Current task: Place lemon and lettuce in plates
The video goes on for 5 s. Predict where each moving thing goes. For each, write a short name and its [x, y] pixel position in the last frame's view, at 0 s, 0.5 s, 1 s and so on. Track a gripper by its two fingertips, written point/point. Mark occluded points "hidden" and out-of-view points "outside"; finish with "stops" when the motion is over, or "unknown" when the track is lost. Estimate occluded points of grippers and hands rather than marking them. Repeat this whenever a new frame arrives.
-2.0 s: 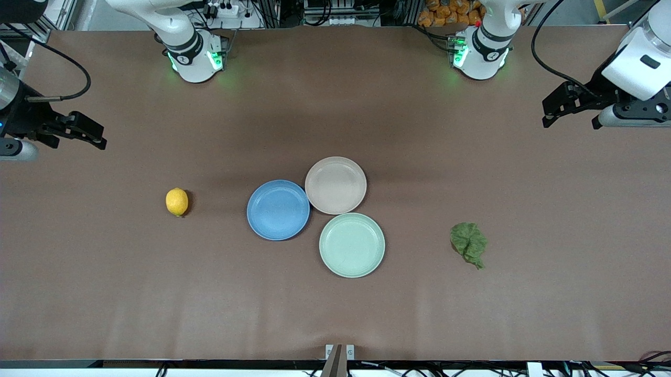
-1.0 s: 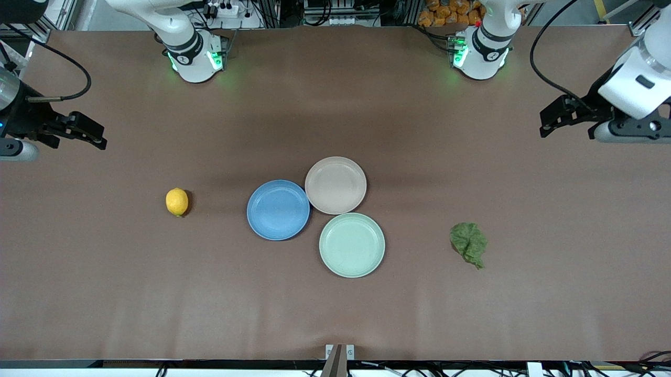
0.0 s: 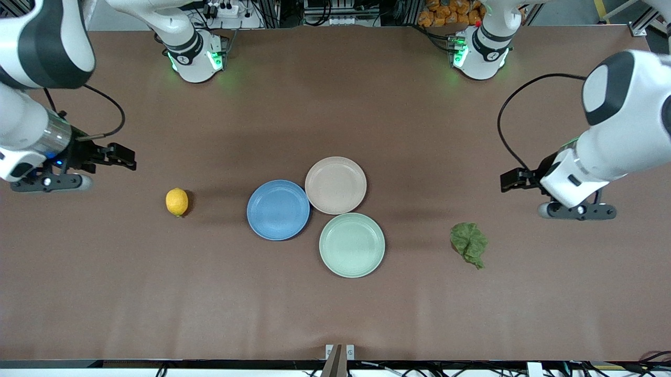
yellow lemon: [177, 202] [177, 202] [177, 202] [177, 202] [177, 202] [177, 202] [177, 202] [180, 203] [193, 206] [227, 208] [260, 211]
green lettuce leaf: [469, 244] [469, 244] [469, 244] [469, 244] [469, 244] [469, 244] [469, 244] [470, 246] [465, 248] [441, 225] [418, 202]
robot's left gripper: [503, 190]/[540, 191] [486, 205]/[522, 208] [466, 234]/[497, 235] [458, 246]/[487, 244] [457, 254]/[484, 252] [456, 253]/[484, 252] [458, 253]/[483, 251] [468, 254]/[474, 254] [462, 256]/[465, 256] [445, 241]/[448, 241] [411, 211]/[415, 211]
robot's right gripper: [97, 170]/[134, 167] [120, 180]/[154, 176] [136, 188]/[167, 184] [147, 192]/[176, 189] [153, 200]/[180, 197] [158, 205]/[185, 202] [169, 207]/[193, 204] [177, 207]/[194, 204] [187, 210]/[205, 207] [221, 213]/[239, 208] [255, 213]/[272, 211]

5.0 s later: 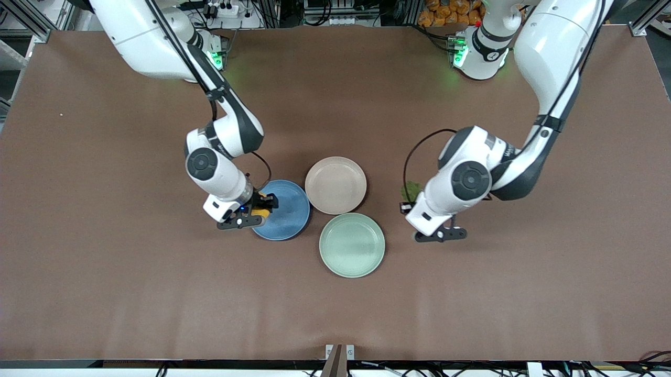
yellow lemon: [259, 210] [273, 212] stops
green lettuce leaf: [418, 202] hidden hidden hidden hidden [344, 175] stops
robot's left gripper: [413, 212]/[417, 212] [369, 183]/[372, 183] [346, 165]/[349, 165] [340, 173]/[343, 172] [329, 176]/[352, 173] [354, 204]/[382, 199] [391, 224]/[421, 221] [436, 223]/[467, 221] [465, 193]/[498, 196] [508, 180]/[548, 182] [532, 154]/[574, 154]
robot's right gripper: [254, 213]/[271, 210] [266, 214]/[283, 212] [265, 212]/[291, 213] [243, 213]/[272, 215] [176, 207]/[208, 209] [124, 193]/[157, 195] [92, 172]/[128, 174] [52, 159]/[92, 161] [15, 154]/[58, 158] [2, 151]/[48, 154] [5, 149]/[51, 153]

